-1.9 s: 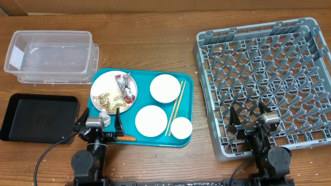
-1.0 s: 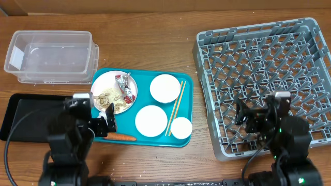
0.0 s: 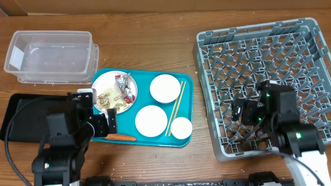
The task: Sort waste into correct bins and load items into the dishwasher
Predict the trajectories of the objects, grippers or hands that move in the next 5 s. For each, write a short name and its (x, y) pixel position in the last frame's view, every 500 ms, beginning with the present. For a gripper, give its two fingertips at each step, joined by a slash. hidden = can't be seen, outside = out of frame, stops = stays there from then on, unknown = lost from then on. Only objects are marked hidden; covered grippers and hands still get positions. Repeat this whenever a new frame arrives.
red and silver foil wrapper: (125, 88) (125, 88) (125, 88) (125, 88) (125, 88) (123, 80) (122, 71) (117, 56) (72, 44) (71, 65) (71, 65)
robot's left gripper: (86, 112)/(115, 110) (89, 113)/(117, 110) (90, 102)/(118, 100) (98, 87)/(123, 84) (113, 88)/(134, 85) (118, 92)/(133, 90) (124, 88)/(125, 88) (110, 67)/(110, 67) (66, 59)/(66, 59) (59, 65)/(77, 56) (85, 106)/(108, 96)

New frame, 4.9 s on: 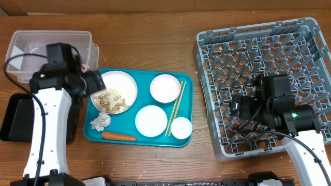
red and silver foil wrapper: (71, 65) (71, 65) (71, 65) (71, 65) (71, 65) (71, 65) (71, 65) (71, 65) hidden hidden (62, 66)
crumpled white napkin: (101, 121) (101, 121) (101, 122) (102, 123) (101, 121) hidden hidden (79, 63) (78, 51) stops
robot's left gripper: (81, 97)/(104, 87) (91, 119)/(111, 110) (93, 127)/(108, 121) (100, 123)/(100, 123) (98, 121)/(98, 121) (90, 106)/(90, 106) (63, 58)/(63, 58) (59, 59)/(71, 53) (83, 80)/(100, 73) (96, 106)/(118, 100) (129, 101)/(150, 103)
robot's right gripper: (230, 105)/(257, 108) (230, 105)/(257, 108) (230, 105)/(257, 108) (230, 105)/(257, 108) (230, 106)/(257, 109) (230, 106)/(258, 109) (231, 107)/(258, 110) (231, 107)/(258, 110) (231, 107)/(258, 110) (230, 108)/(257, 110) (230, 99)/(258, 100)

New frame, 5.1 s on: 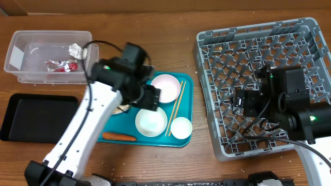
white cup: (181, 128) (181, 128) (183, 130) (177, 102) (174, 73) (187, 72) (196, 75) (199, 76) (198, 75) (232, 82) (289, 97)
robot's left gripper: (139, 102)/(161, 105) (166, 117)/(183, 124) (175, 127)/(175, 127) (169, 100)/(169, 100) (167, 75)/(167, 75) (181, 74)/(181, 74) (192, 77)/(192, 77) (192, 77)/(192, 77) (188, 81)/(192, 78) (135, 79)/(148, 76) (95, 81)/(111, 77)
robot's right gripper: (231, 100)/(260, 102) (234, 104)/(263, 109) (236, 106)/(265, 111) (237, 92)/(267, 97) (197, 94)/(209, 79) (195, 95)/(200, 73) (195, 94)/(198, 74) (196, 90)/(198, 76) (195, 88)/(199, 74) (214, 80)/(228, 75) (292, 84)/(309, 94)

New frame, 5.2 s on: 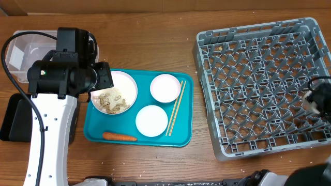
white cup: (312, 102) (308, 112) (303, 112) (304, 112) hidden hidden hidden hidden (304, 112) stops
white bowl: (152, 121) (152, 121) (152, 121) (152, 121) (152, 121) (153, 121) (155, 122) (157, 88) (168, 83) (171, 83) (173, 83)
robot's left gripper: (94, 81)/(110, 77) (94, 82)/(110, 78) (93, 84)/(111, 80) (93, 87)/(112, 83) (124, 112)/(141, 111) (134, 124)/(146, 123) (141, 125)/(141, 125) (141, 91)/(141, 91) (155, 84)/(156, 84) stops
robot's right gripper: (308, 98)/(323, 111) (303, 106)/(320, 122) (299, 98)/(317, 116) (234, 69)/(257, 73) (218, 84)/(245, 84) (220, 84)/(247, 84) (221, 86)/(249, 86) (211, 84)/(235, 83) (195, 87)/(210, 87) (191, 90)/(207, 89) (186, 92)/(201, 90)

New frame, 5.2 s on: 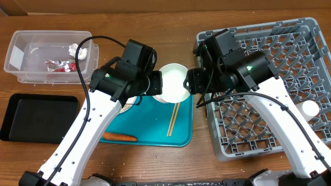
white bowl: (173, 83) (183, 80) hidden hidden hidden hidden hidden hidden hidden hidden (264, 61)
robot's left gripper: (158, 85)/(158, 85) (158, 85)/(168, 84) (111, 82)/(132, 75) (85, 83)/(107, 71) (86, 84)/(107, 72) (86, 84)/(107, 72) (86, 84)/(107, 73) (86, 84)/(107, 73) (86, 84)/(107, 73) (85, 90)/(108, 79) (85, 91)/(109, 80)
robot's right gripper: (185, 86)/(198, 84) (197, 81)/(197, 81) (260, 50)/(260, 50) outside (325, 63)/(325, 63) (307, 66)/(308, 66) (306, 65)/(306, 65) (293, 69)/(294, 69) (265, 75)/(290, 81) (206, 68)/(233, 68) (173, 84)/(192, 82)

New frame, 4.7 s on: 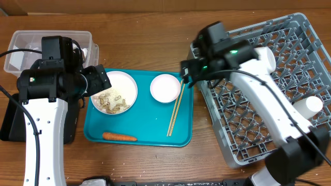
pale pink bowl: (165, 88) (165, 88) (165, 88) (170, 84) (205, 72) (270, 71) (271, 76) (254, 78) hidden hidden (238, 74)
robot's right gripper: (182, 76)/(205, 73) (172, 87)/(189, 86) (177, 89)/(182, 89) (181, 92)/(181, 92) (241, 52)/(241, 52) (289, 75)/(289, 75) (272, 86)/(272, 86) (249, 93)/(259, 97) (240, 87)/(261, 95) (229, 102)/(232, 102) (215, 110)/(218, 110)

